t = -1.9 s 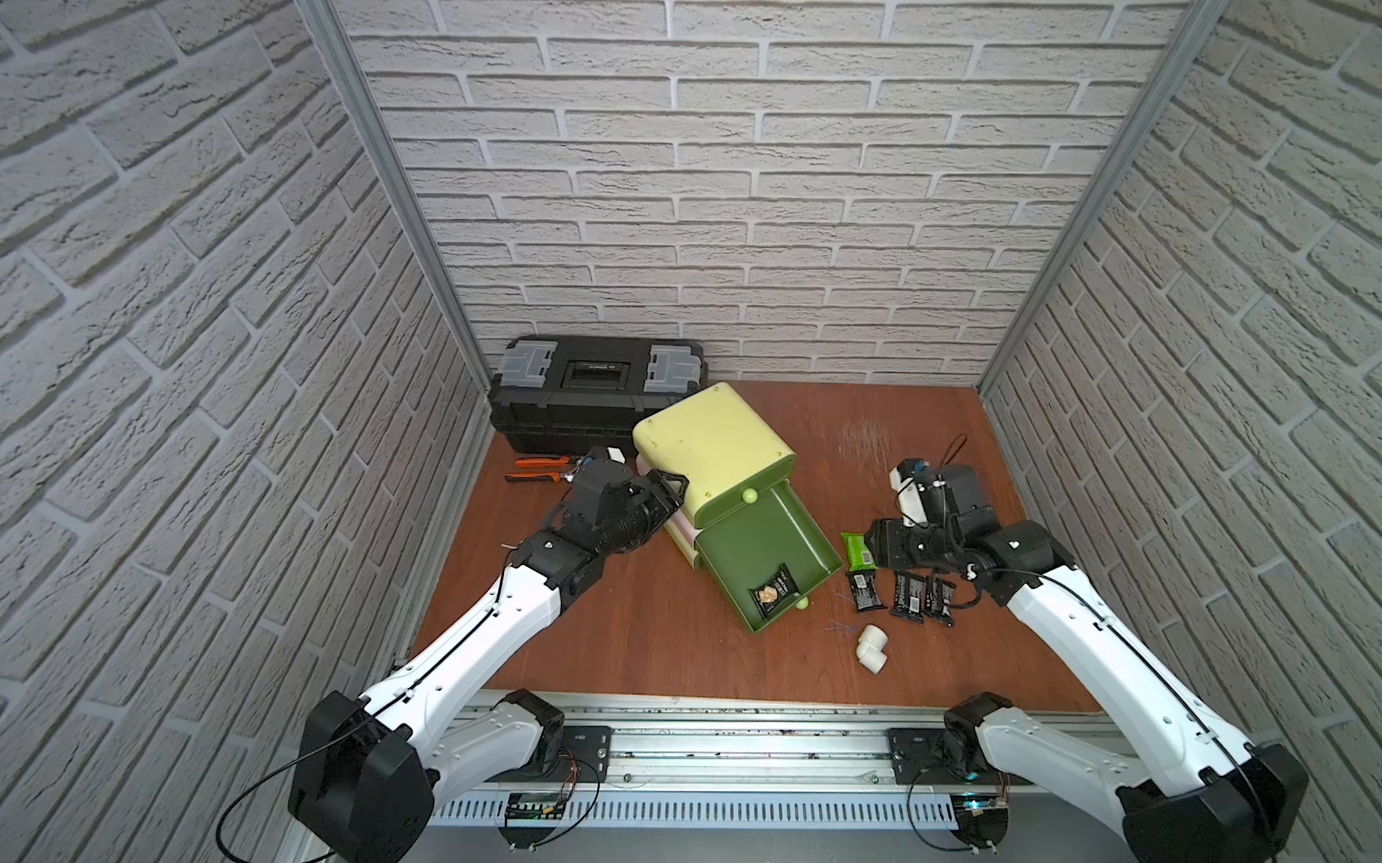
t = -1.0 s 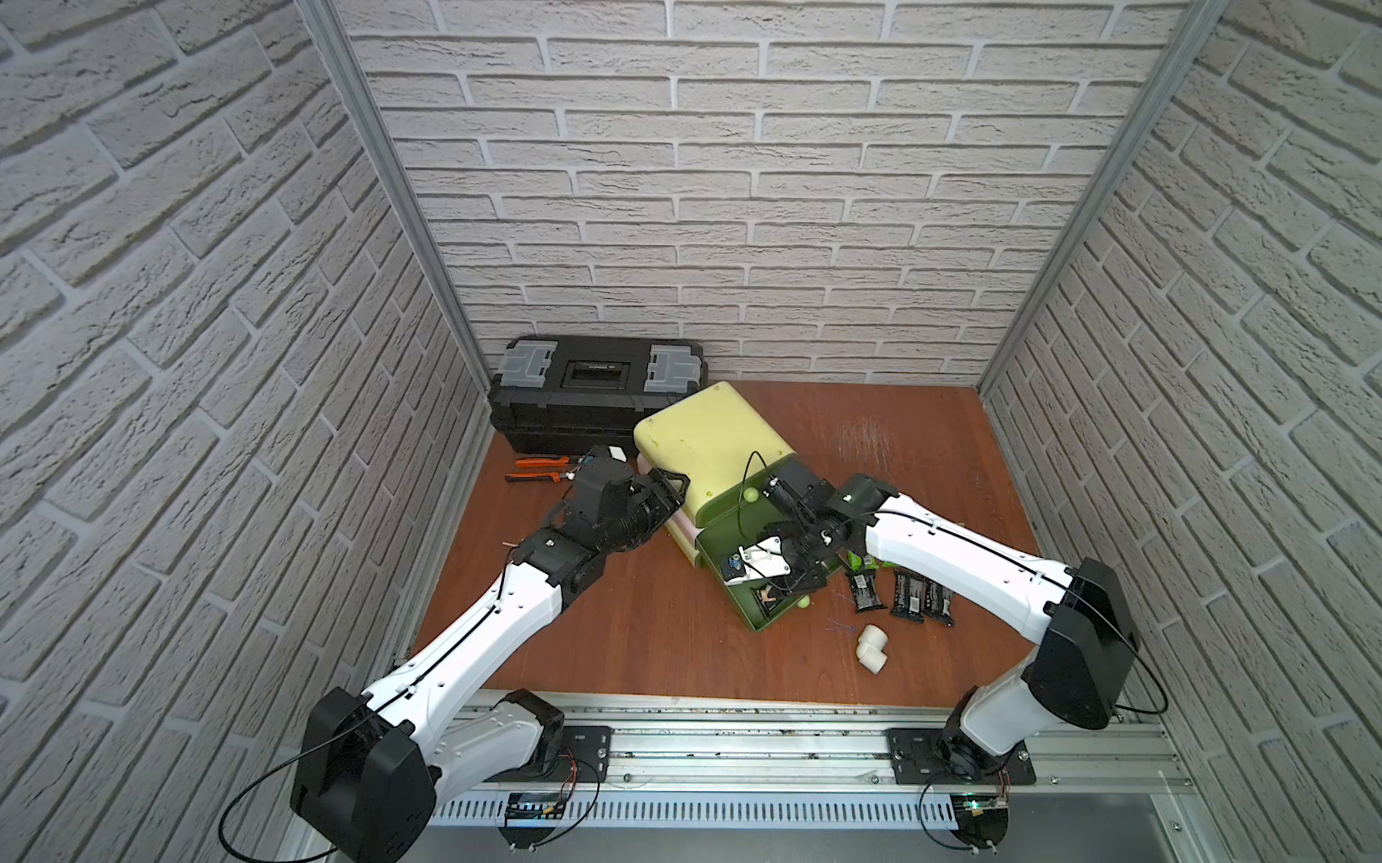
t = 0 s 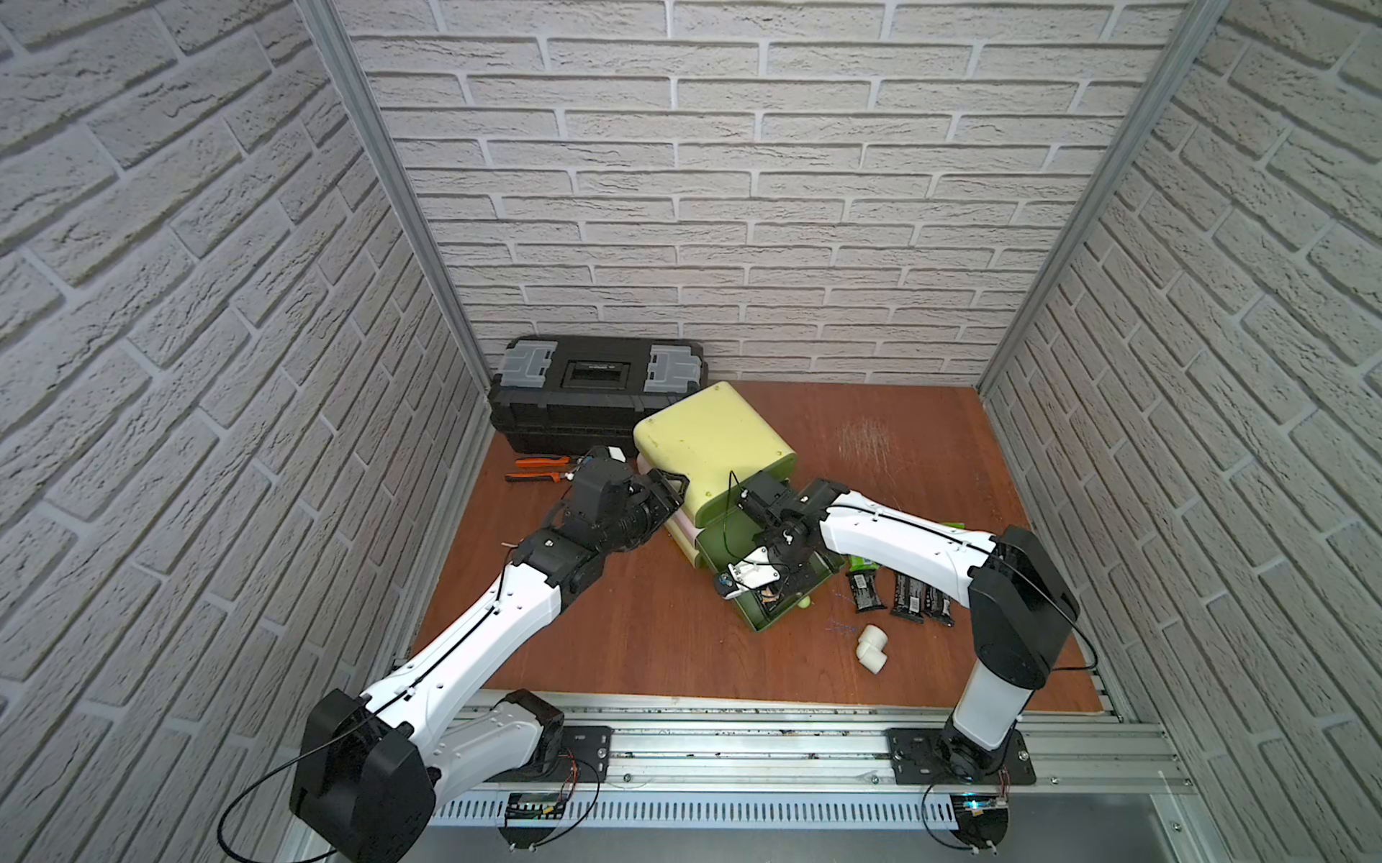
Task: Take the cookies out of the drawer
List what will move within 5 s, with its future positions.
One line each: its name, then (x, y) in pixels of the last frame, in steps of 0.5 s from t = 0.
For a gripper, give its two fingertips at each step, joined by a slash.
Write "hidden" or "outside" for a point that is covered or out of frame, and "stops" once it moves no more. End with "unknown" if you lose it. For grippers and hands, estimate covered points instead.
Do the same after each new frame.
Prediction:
black cookie packet: (775, 589) (773, 591) (771, 586) (783, 577) (829, 533) (870, 505) (853, 503) stops
right gripper: (767, 587)/(784, 598) (771, 589)/(782, 593) (772, 584)/(782, 589) (785, 576)/(793, 584) (833, 539)/(840, 548) (875, 494)/(881, 501) (859, 485)/(868, 496) (861, 480)/(872, 494) (846, 507)/(853, 539) (840, 588)/(853, 621) (811, 627)/(834, 661)

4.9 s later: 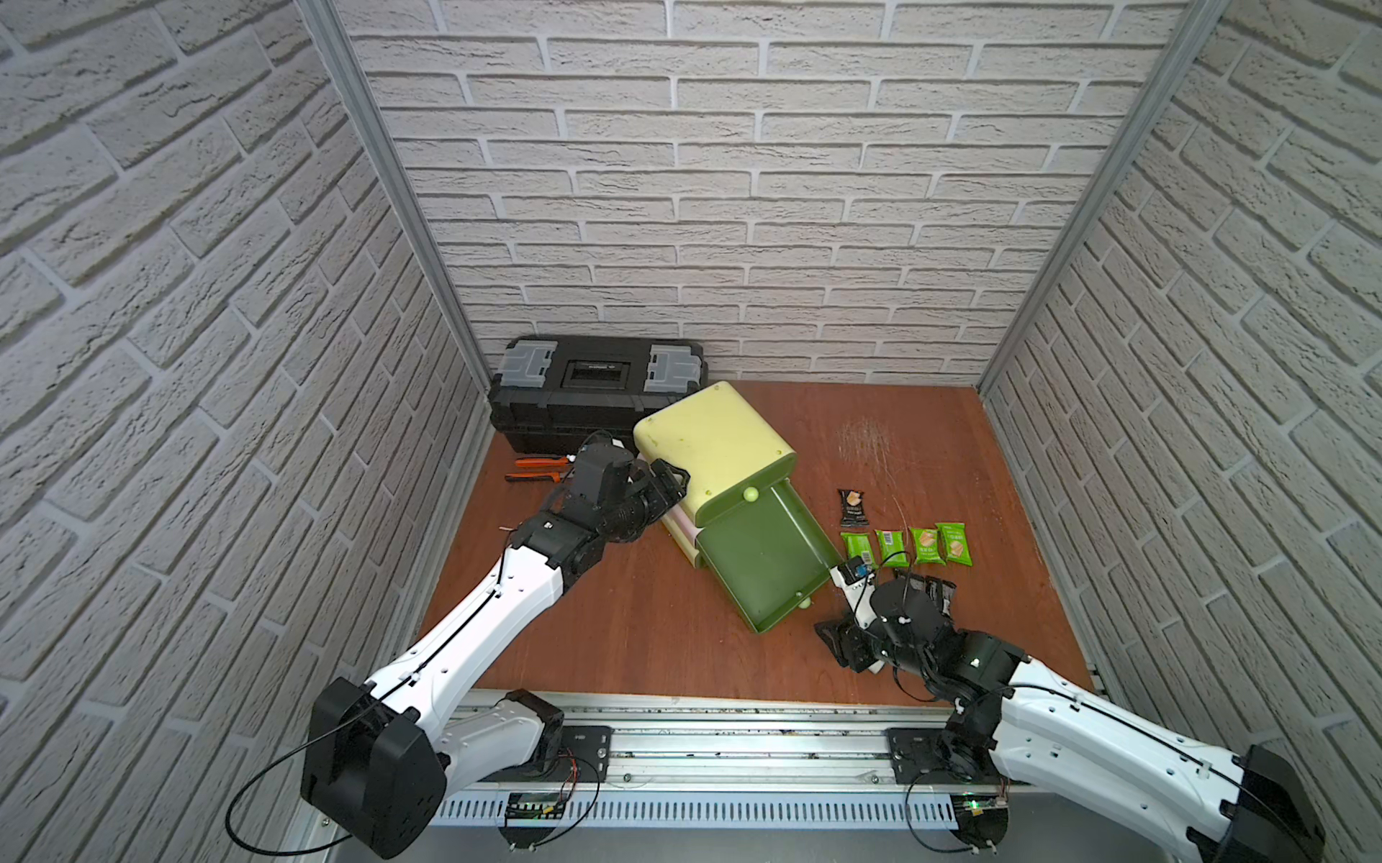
green drawer with knob: (767, 554) (767, 554) (767, 554) (762, 548) (747, 531) (726, 501) (713, 484) (705, 474) stops
left gripper: (689, 472)/(680, 492) (691, 470)/(682, 490) (691, 470)/(682, 490) (691, 470)/(682, 490) (687, 466)/(678, 485) (687, 466)/(678, 485) (685, 468)/(676, 485) (683, 468)/(674, 487) (682, 468)/(674, 488) (667, 468)/(663, 486) (641, 466)/(644, 482)
right gripper: (816, 628)/(838, 662) (792, 621)/(818, 658) (792, 613)/(823, 654) (792, 602)/(823, 649) (780, 580)/(810, 628) (756, 544)/(777, 593) (734, 533)/(749, 579) (721, 521)/(730, 565) (717, 516)/(723, 559) (724, 492)/(734, 532) (752, 460)/(764, 491)

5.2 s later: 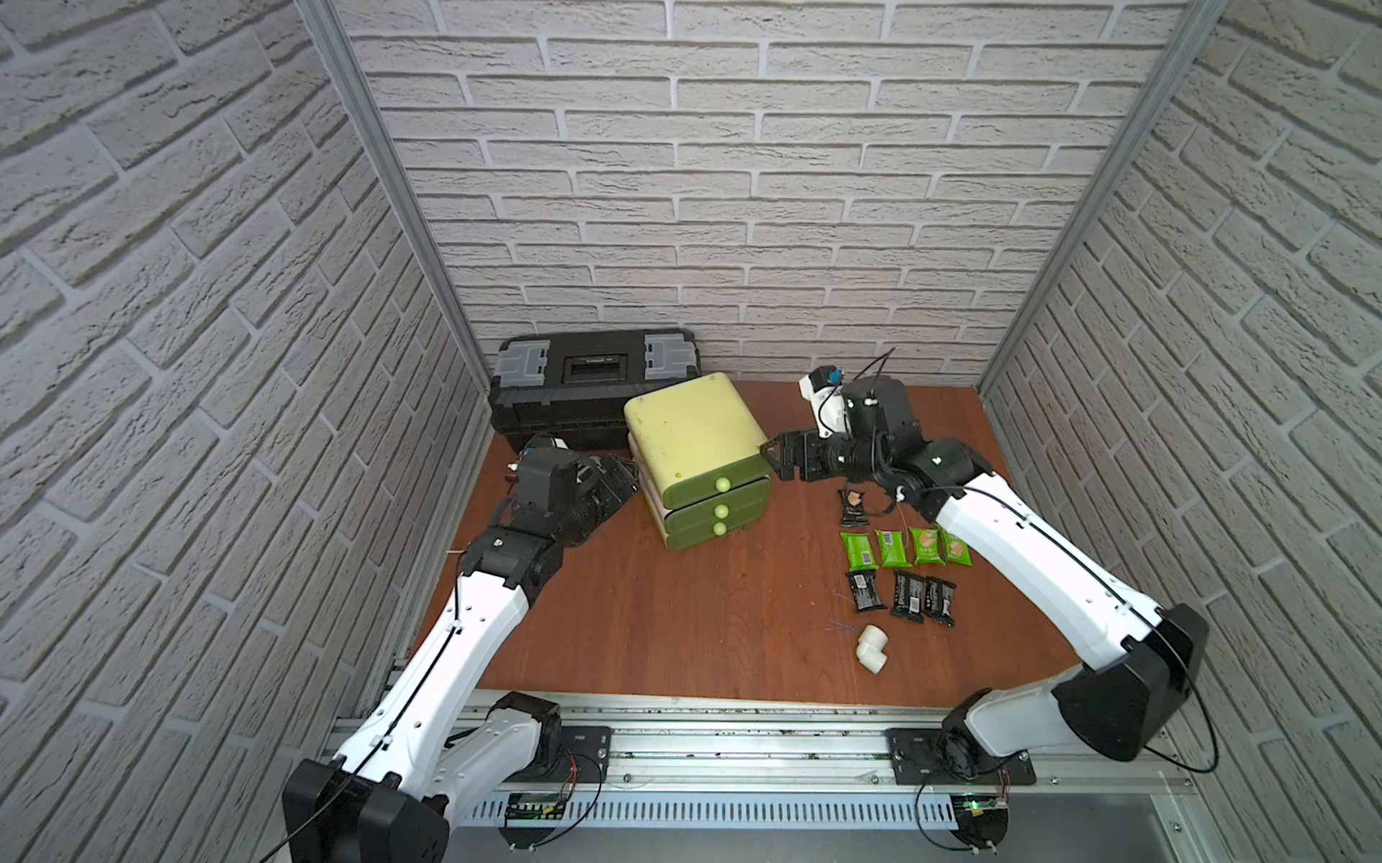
left gripper: (630, 466)/(637, 481) (640, 434)/(647, 451) (651, 428)/(657, 445) (661, 433)/(667, 450) (648, 491)/(656, 510) (684, 560)/(695, 579) (696, 554)/(707, 573) (702, 553)/(713, 570) (708, 552)/(719, 567) (693, 550)/(706, 563) (682, 561)/(704, 563)
right gripper: (762, 447)/(775, 475) (729, 434)/(751, 450) (739, 451)/(761, 465) (761, 484)/(785, 502) (784, 484)/(814, 514) (773, 501)/(809, 536) stops

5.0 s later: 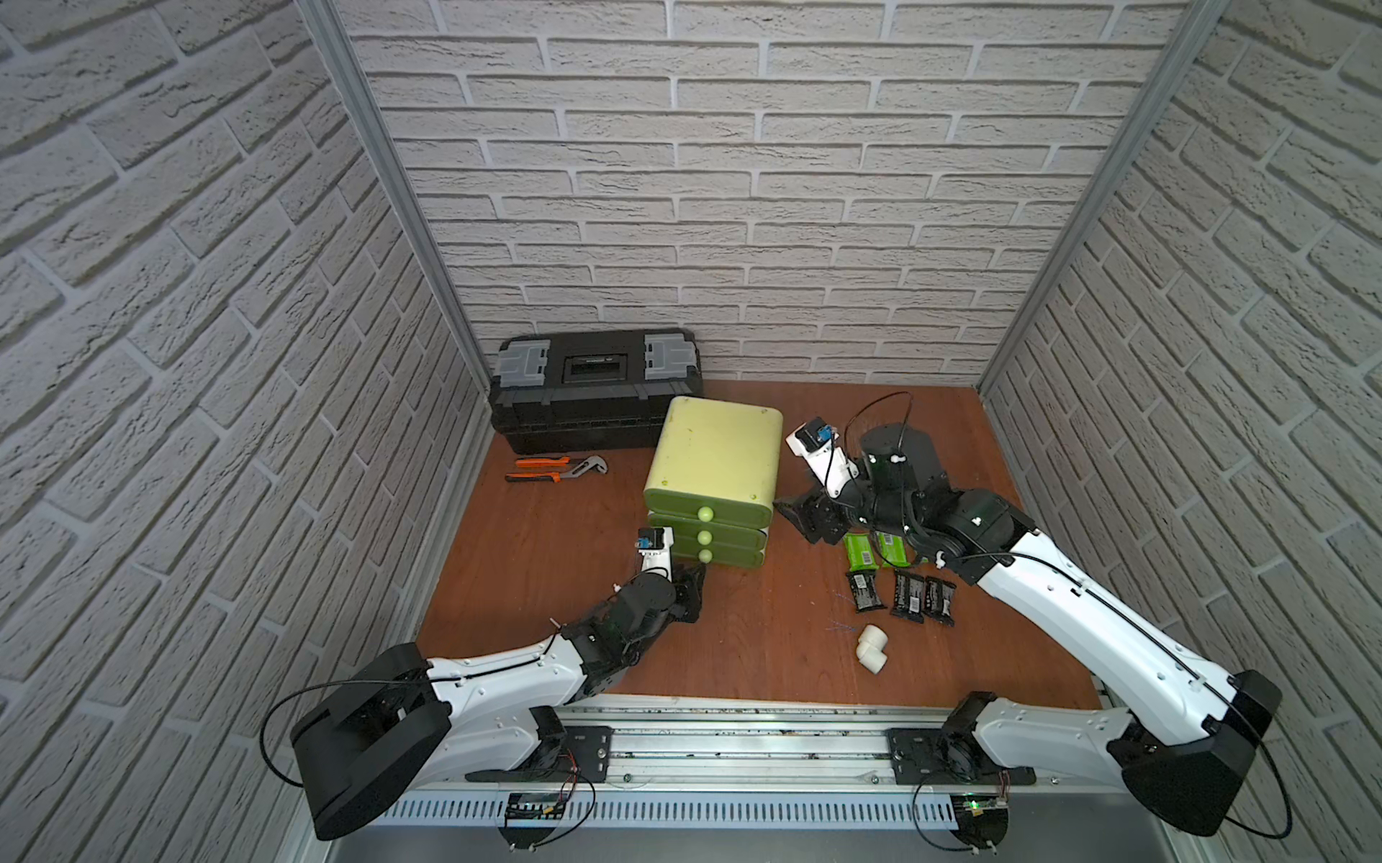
right gripper: (775, 505)/(812, 542) (778, 504)/(815, 542) (781, 503)/(817, 542) (783, 503)/(818, 542) (784, 503)/(819, 542) (784, 503)/(820, 542) (786, 506)/(821, 543) (750, 561)/(795, 595) (717, 584)/(745, 624) (710, 574)/(730, 615) (710, 559)/(726, 600)

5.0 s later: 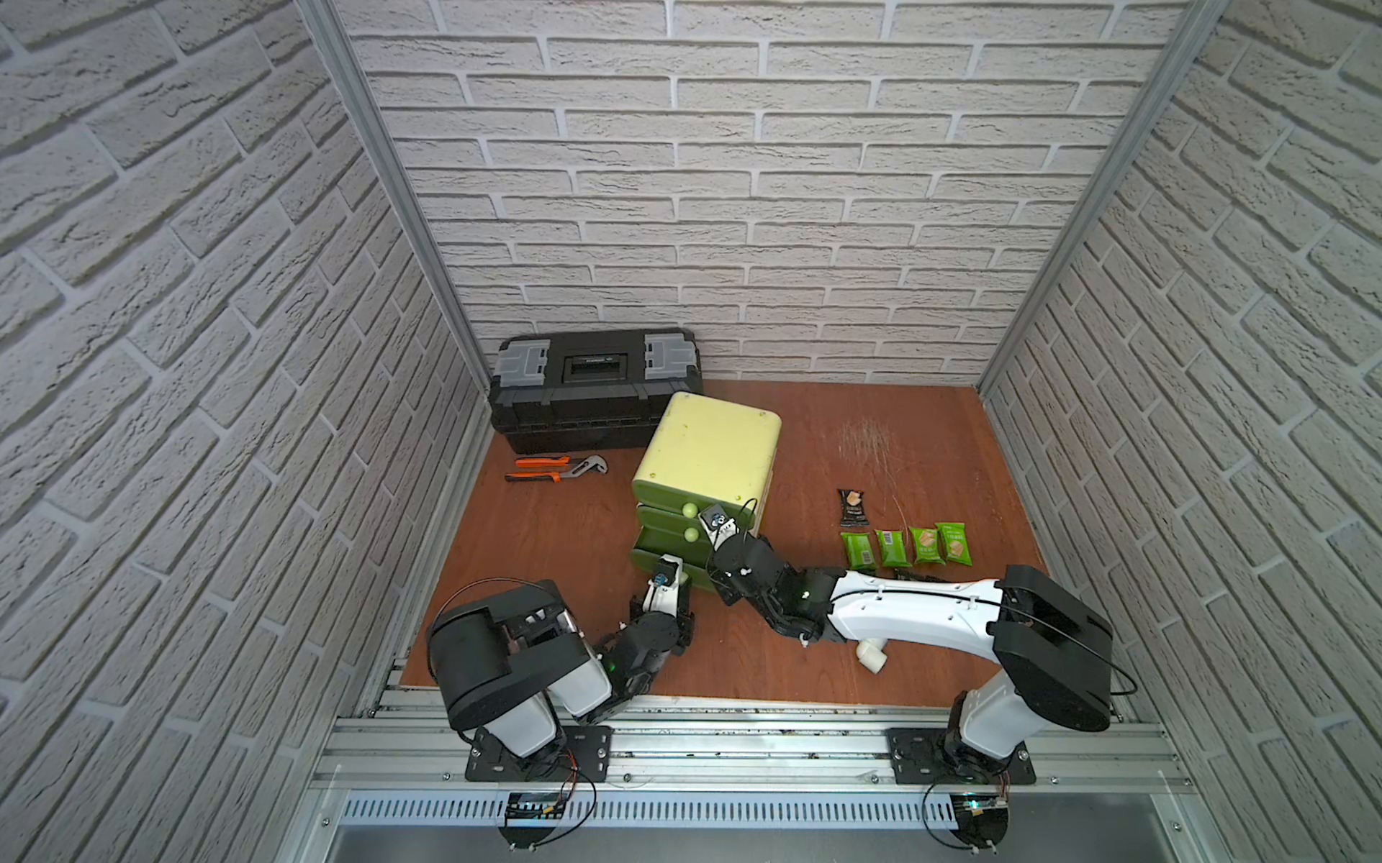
green drawer with knob: (691, 539) (685, 553) (678, 567) (677, 569) (677, 571) (676, 572) (676, 572) (676, 572) (674, 575) (669, 590) (667, 599)
left gripper: (667, 574)/(685, 578) (661, 590)/(678, 594) (654, 606)/(672, 611) (637, 599)/(662, 604) (620, 591)/(653, 598) (608, 581)/(643, 586) (610, 561)/(627, 556) (595, 549)/(610, 566) (592, 562)/(604, 582) stops
right gripper: (710, 559)/(726, 600) (709, 559)/(726, 600) (708, 559)/(726, 600) (708, 560)/(726, 601) (708, 562)/(726, 603) (705, 566)/(725, 606) (689, 586)/(720, 620) (671, 618)/(708, 640) (670, 624)/(706, 644) (664, 640)/(702, 659) (662, 623)/(701, 639)

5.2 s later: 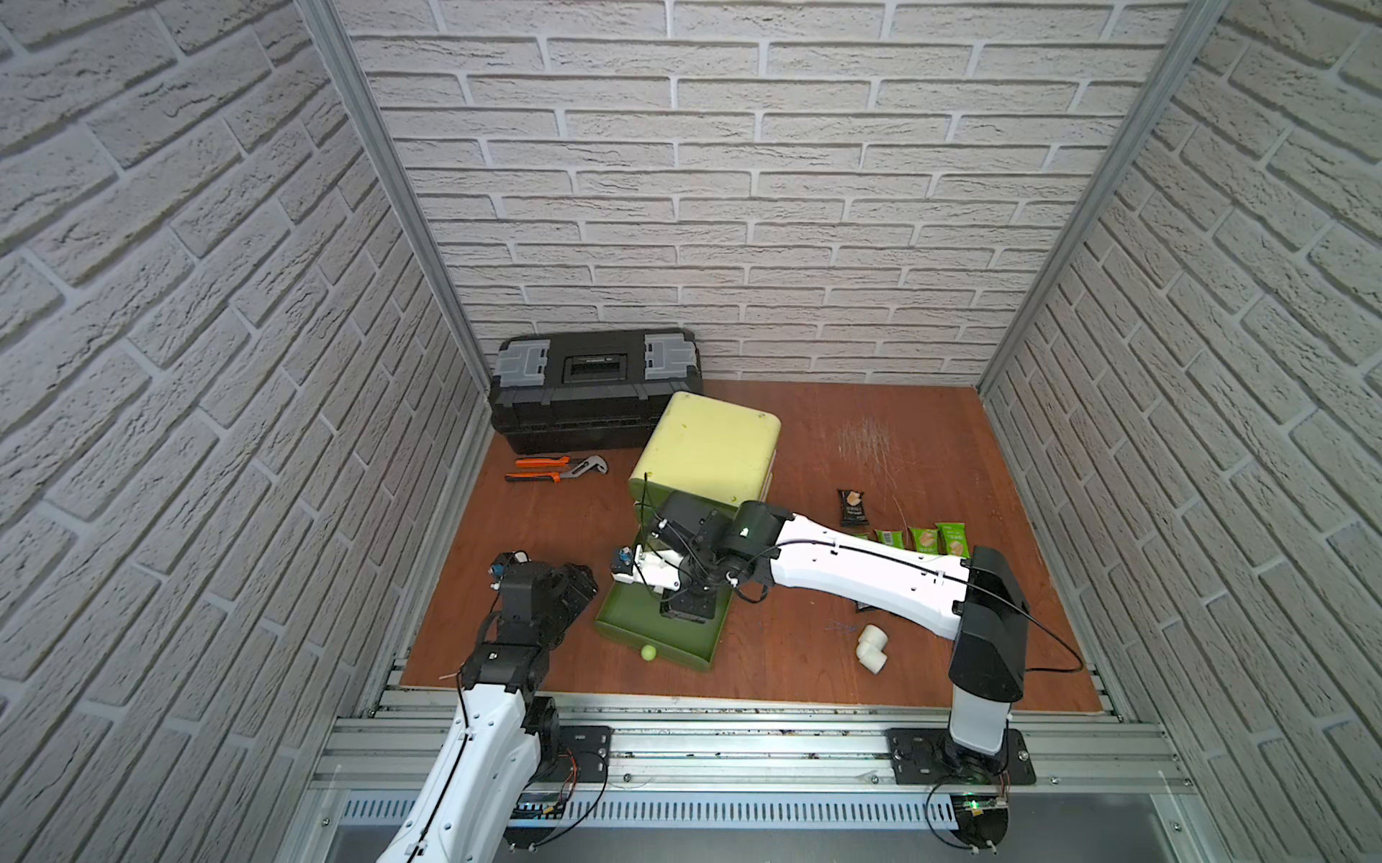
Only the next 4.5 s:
left gripper: (585, 565)/(596, 585) (581, 570)/(594, 589) (579, 571)/(592, 591) (579, 572)/(592, 591) (579, 572)/(592, 591) (586, 546)/(596, 573) (638, 557)/(634, 597) (681, 581)/(667, 621) (694, 588)/(677, 622) (690, 595)/(675, 627)
right gripper: (663, 606)/(702, 621) (672, 600)/(700, 626) (667, 587)/(695, 607) (665, 585)/(691, 602) (656, 600)/(679, 617) (679, 589)/(710, 605) (742, 576)/(790, 611) (780, 573)/(835, 626) stops

